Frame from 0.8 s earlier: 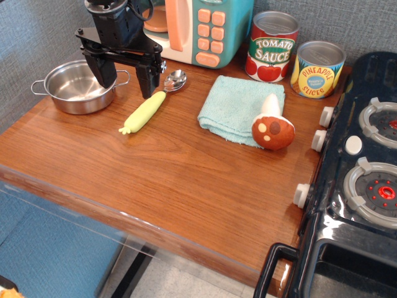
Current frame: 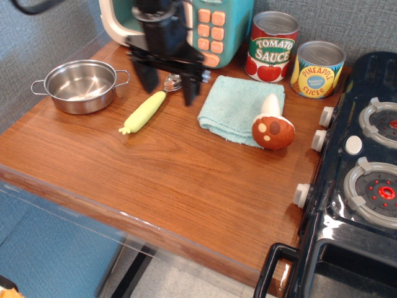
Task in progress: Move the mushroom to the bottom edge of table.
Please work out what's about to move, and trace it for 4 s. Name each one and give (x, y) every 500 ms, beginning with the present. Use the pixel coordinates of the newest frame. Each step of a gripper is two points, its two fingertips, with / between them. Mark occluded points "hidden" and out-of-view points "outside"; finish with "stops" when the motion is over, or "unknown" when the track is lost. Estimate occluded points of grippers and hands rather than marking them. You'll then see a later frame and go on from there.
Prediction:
plush mushroom with brown cap: (273, 126) (273, 126) (273, 126) (281, 127) (281, 115) (256, 105) (237, 152) (218, 198) (204, 211)
black robot gripper: (150, 92)/(189, 105) (233, 90)/(275, 104) (254, 117)/(295, 133) (264, 126)/(296, 139) (274, 114)/(291, 123) (248, 102)/(264, 111) (228, 133)/(248, 145) (207, 165)/(233, 180) (193, 164)/(232, 188)

